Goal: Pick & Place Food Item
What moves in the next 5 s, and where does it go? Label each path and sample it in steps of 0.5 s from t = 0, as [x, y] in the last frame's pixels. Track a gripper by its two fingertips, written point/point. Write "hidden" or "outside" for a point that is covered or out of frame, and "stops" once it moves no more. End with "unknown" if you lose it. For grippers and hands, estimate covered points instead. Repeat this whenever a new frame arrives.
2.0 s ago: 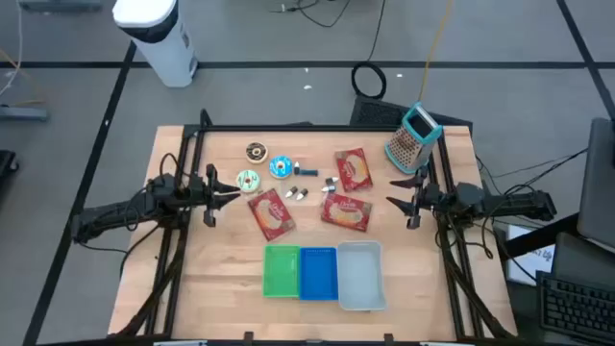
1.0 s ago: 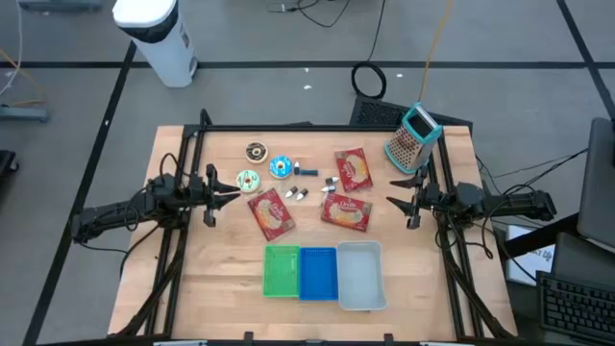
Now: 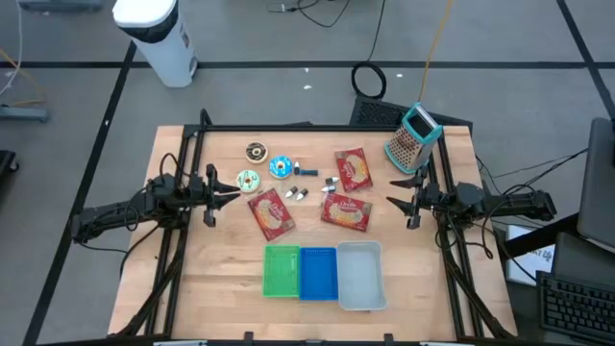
robot's right gripper: [387, 197]/[389, 184] [387, 197]/[389, 184] [387, 197]/[389, 184] [387, 197]/[389, 184] [387, 197]/[389, 184] [394, 190]/[393, 179] [394, 181]/[396, 171] [361, 182]/[370, 170] [347, 159]/[360, 152] [349, 159]/[363, 153] [353, 159]/[359, 156]

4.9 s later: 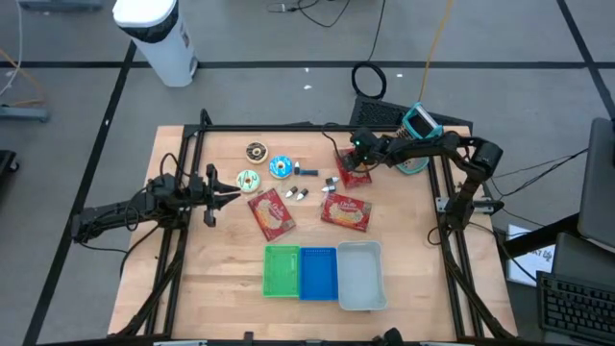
red food packet: [354, 167] [352, 169] [352, 176] [353, 188] [358, 221] [359, 261] [356, 276] [359, 277] [361, 278] [359, 281] [357, 283]
robot's right gripper: [351, 159]/[360, 155] [355, 157]/[356, 156] [350, 149]/[350, 149] [358, 168]/[358, 168] [369, 206]/[369, 206] [366, 252]/[366, 252] [366, 262]/[366, 262] [372, 263]/[372, 263] [371, 265]/[371, 265] [369, 270]/[369, 270] [367, 273]/[367, 273]

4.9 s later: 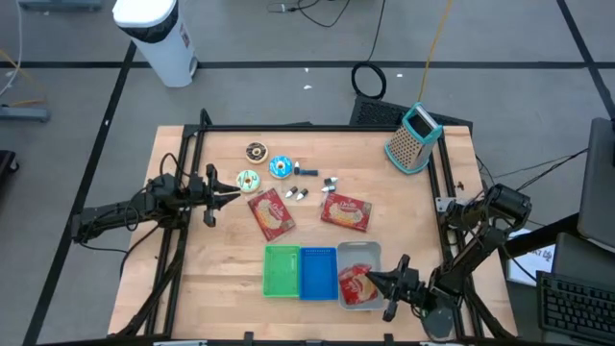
robot's right gripper: [367, 273]/[367, 273] [364, 272]/[365, 272] [360, 274]/[364, 266] [358, 276]/[363, 262] [355, 272]/[361, 259] [355, 272]/[361, 258] [349, 259]/[356, 246] [346, 221]/[354, 210] [360, 194]/[367, 184] [363, 183]/[370, 175] [341, 189]/[346, 180]

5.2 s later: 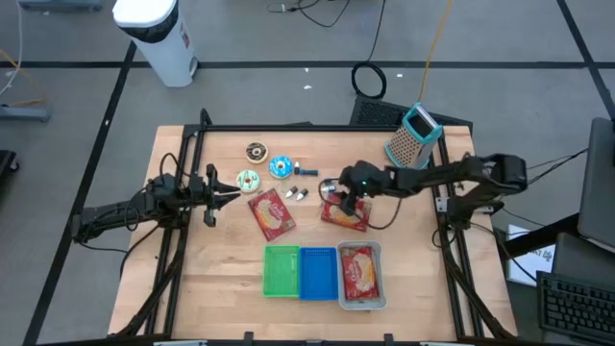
red food packet: [346, 211] [345, 209] [343, 205] [341, 207] [342, 206] [341, 203] [347, 189] [357, 184] [356, 191] [356, 207] [356, 208]
small white-capped bottle: [331, 180] [329, 177] [324, 170] [319, 170] stops
robot's right gripper: [333, 193]/[337, 184] [332, 200]/[336, 191] [345, 186]/[352, 178] [342, 193]/[349, 187] [343, 193]/[348, 189] [342, 188]/[343, 188] [353, 165]/[353, 165] [369, 168]/[369, 168] [368, 179]/[368, 179] [365, 198]/[365, 198] [365, 196]/[365, 196]

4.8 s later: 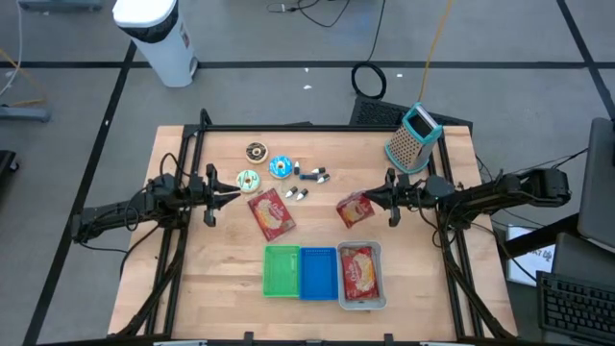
red food packet: [356, 209] [356, 208] [357, 193] [357, 187] [358, 182] [359, 176] [355, 198] [357, 229] [359, 266] [355, 271] [355, 277]
robot's right gripper: [365, 196]/[365, 196] [365, 194]/[365, 194] [367, 182]/[367, 181] [368, 180]/[368, 180] [372, 172]/[372, 172] [374, 169]/[374, 169] [364, 188]/[364, 188] [365, 213]/[365, 213] [366, 253]/[366, 253] [363, 258]/[363, 258] [364, 262]/[364, 262]

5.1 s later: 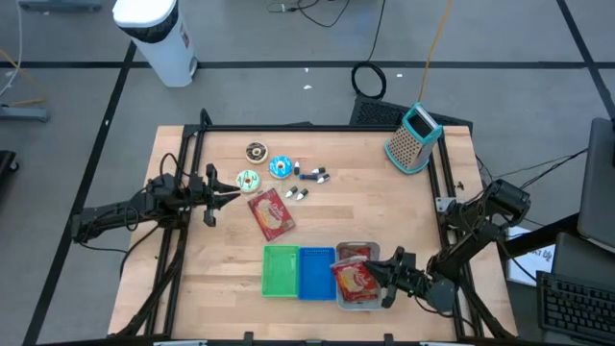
robot's left gripper: [240, 190]/[240, 195] [240, 190]/[240, 195] [240, 190]/[240, 195] [240, 190]/[240, 195] [240, 190]/[240, 195] [240, 190]/[240, 195] [240, 190]/[240, 195] [239, 188]/[239, 193] [236, 183]/[236, 188] [237, 174]/[238, 177] [247, 203]/[251, 205]
robot's right gripper: [363, 262]/[363, 262] [361, 269]/[361, 269] [360, 273]/[362, 266] [360, 276]/[364, 261] [353, 269]/[357, 255] [365, 250]/[369, 235] [379, 211]/[383, 198] [387, 205]/[390, 192] [381, 214]/[384, 202] [377, 211]/[379, 199] [376, 208]/[379, 197]

